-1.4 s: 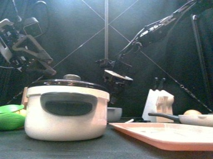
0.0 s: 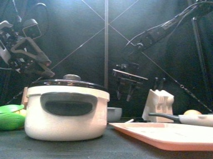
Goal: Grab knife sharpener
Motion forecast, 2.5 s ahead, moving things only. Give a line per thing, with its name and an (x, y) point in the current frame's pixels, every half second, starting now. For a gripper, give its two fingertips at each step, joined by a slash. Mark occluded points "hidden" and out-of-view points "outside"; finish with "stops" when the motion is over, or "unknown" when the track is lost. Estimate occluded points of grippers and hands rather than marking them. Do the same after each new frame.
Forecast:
left gripper: (50, 63)/(54, 74) (49, 64)/(53, 75) (49, 65)/(52, 76) (48, 66)/(51, 77) stops
right gripper: (119, 99)/(128, 101) (122, 106)/(132, 107) (125, 112)/(136, 112) (127, 118)/(139, 118) (127, 121)/(138, 120) (128, 121)/(136, 121)

